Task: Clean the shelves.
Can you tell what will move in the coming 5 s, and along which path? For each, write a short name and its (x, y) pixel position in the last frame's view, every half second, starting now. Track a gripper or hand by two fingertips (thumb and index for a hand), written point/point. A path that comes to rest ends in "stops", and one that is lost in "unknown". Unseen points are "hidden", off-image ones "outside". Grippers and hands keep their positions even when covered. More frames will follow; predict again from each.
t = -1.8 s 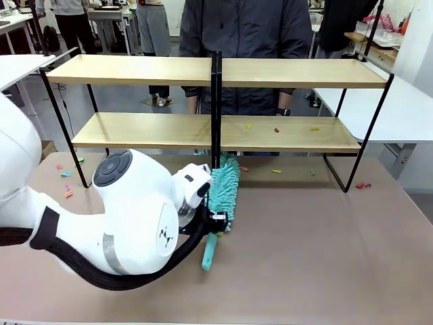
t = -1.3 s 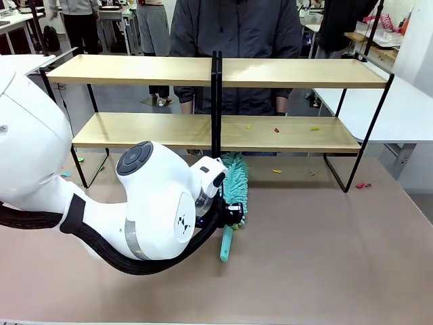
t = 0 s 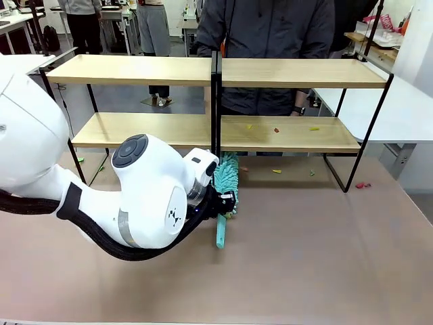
turquoise microfiber duster with handle: (225, 194) (251, 187) (278, 183) (299, 189) (311, 198) (318, 209) (319, 233) (319, 215) (281, 225) (224, 188) (187, 164)
teal fluffy duster: hidden hidden (240, 80) (250, 98) (279, 107) (302, 110) (329, 110) (319, 102) (270, 112) hidden hidden
small yellow paper scrap: (248, 127) (248, 127) (248, 127) hidden hidden hidden hidden hidden (357, 177) stops
red paper scrap: (276, 130) (276, 130) (276, 130) (276, 130) hidden hidden hidden hidden (357, 170) stops
yellow paper scrap: (315, 129) (315, 129) (315, 129) (315, 129) (315, 129) hidden hidden (335, 164) stops
orange paper scrap: (244, 169) hidden hidden hidden (339, 194) (349, 204) (372, 246) (377, 256) stops
yellow paper scrap: (277, 171) (281, 172) (291, 174) (316, 178) (333, 188) (349, 203) (373, 243) (378, 253) stops
green paper scrap: (312, 173) (312, 173) (312, 173) hidden hidden hidden (344, 194) hidden (344, 194) stops
hand on the left: (214, 122)/(212, 132) (226, 81)/(221, 90) (239, 52)/(231, 60) (248, 64)/(241, 72) (266, 78)/(262, 86) (285, 86)/(282, 95) (306, 90)/(300, 98) (294, 90)/(288, 95) (251, 106)/(245, 113) (213, 123)/(209, 132) (202, 132)/(200, 143)
hand on the right: (288, 133)/(290, 144) (293, 133)/(295, 144) (297, 133)/(299, 143) (298, 132)/(300, 142) (298, 130)/(301, 140) (300, 128)/(302, 138) (301, 128)/(303, 139) (301, 129)/(303, 139) (299, 132)/(301, 142) (286, 136)/(288, 147) (283, 141)/(285, 151)
robot's left gripper: (230, 216)/(226, 217) (244, 207)/(240, 208) (283, 205)/(279, 206) (299, 216)/(294, 217) (303, 226)/(299, 225) (308, 235)/(304, 234) (286, 259)/(283, 258) (293, 239)/(290, 239) (249, 256)/(247, 256) (204, 223)/(201, 224) (141, 163)/(136, 167)

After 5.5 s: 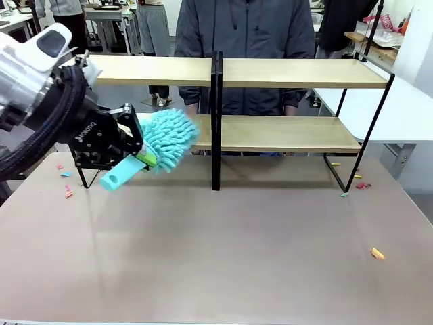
turquoise microfiber duster with handle: (155, 146) (164, 153) (61, 107) hidden hidden hidden (17, 18) (26, 24) (58, 56) (60, 206) (64, 246)
hand on the left: (197, 139)/(196, 152) (196, 133)/(194, 144) (206, 129)/(202, 139) (209, 129)/(206, 139) (213, 129)/(210, 139) (216, 129)/(212, 139) stops
hand on the right: (283, 145)/(286, 154) (280, 140)/(283, 150) (281, 136)/(284, 146) (285, 137)/(287, 147) (288, 138)/(290, 148) (291, 138)/(293, 148) stops
robot's left gripper: (156, 163)/(151, 167) (150, 169)/(145, 173) outside outside outside outside outside outside outside outside outside
robot's right gripper: outside outside outside outside outside outside outside outside (418, 130)/(414, 118) (395, 186)/(386, 169) (372, 197)/(360, 181)

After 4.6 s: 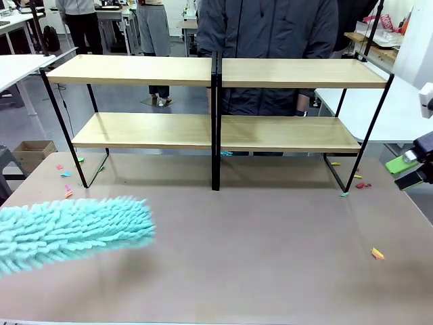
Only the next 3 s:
turquoise microfiber duster with handle: (61, 236) (68, 245) (86, 240) (100, 236) (96, 231) (92, 238) (91, 240)
robot's left gripper: outside outside (28, 268)/(29, 270) (39, 238)/(43, 255) (27, 187)/(26, 201) outside (14, 141)/(25, 170)
robot's right gripper: (395, 187)/(386, 170) (359, 207)/(346, 189) (337, 222)/(321, 198) (335, 223)/(319, 199) (336, 223)/(320, 199) (336, 223)/(320, 199) (339, 208)/(328, 180)

